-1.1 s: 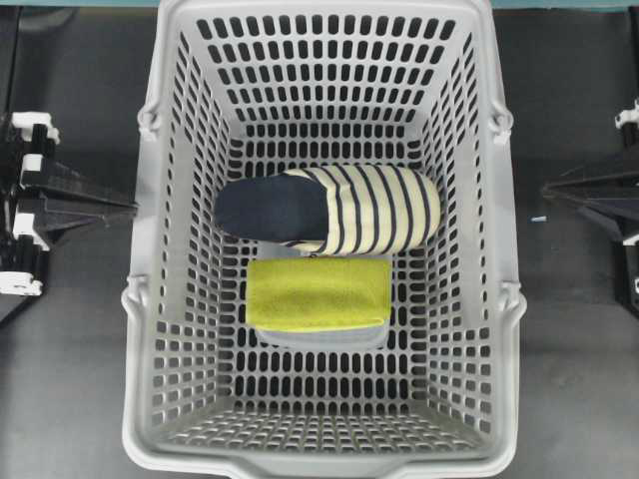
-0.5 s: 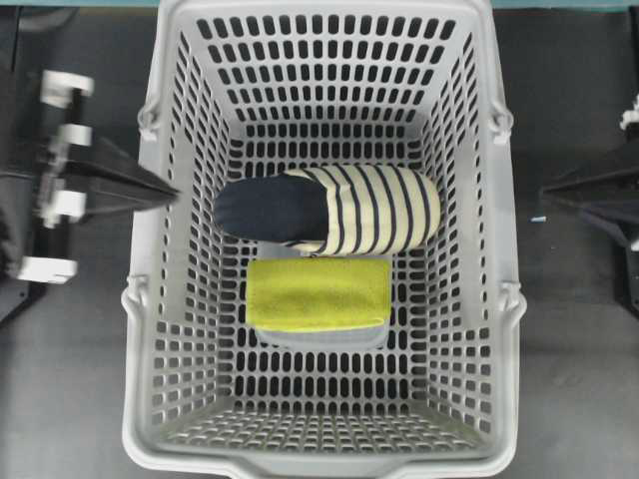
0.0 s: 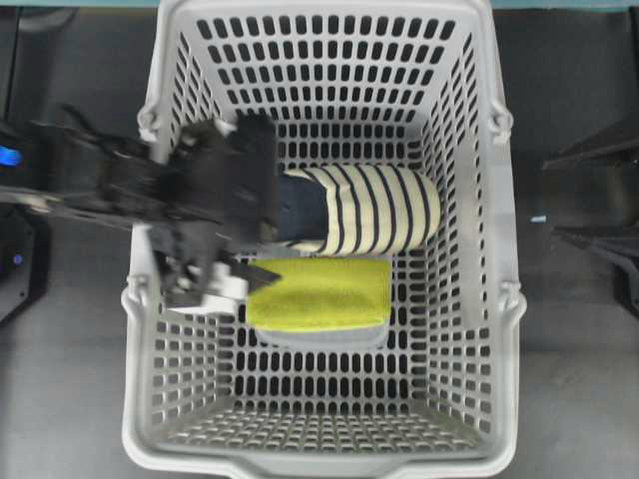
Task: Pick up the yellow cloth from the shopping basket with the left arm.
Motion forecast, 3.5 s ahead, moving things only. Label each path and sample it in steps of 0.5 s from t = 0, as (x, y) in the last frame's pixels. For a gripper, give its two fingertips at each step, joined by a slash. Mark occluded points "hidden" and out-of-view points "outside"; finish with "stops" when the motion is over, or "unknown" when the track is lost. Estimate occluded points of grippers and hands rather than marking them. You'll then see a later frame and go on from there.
yellow cloth: (318, 294) (318, 294) (316, 292) (313, 286) (319, 264) (321, 258) stops
left gripper: (282, 192)/(281, 276) (319, 254)/(309, 329) (315, 277)/(311, 303) (313, 272)/(311, 286) (318, 244)/(317, 257) (320, 236)/(319, 249) stops
right gripper: (542, 165)/(551, 232) (542, 166)/(551, 231) (545, 164)/(554, 229) (555, 161)/(564, 226) (560, 161)/(569, 228) stops

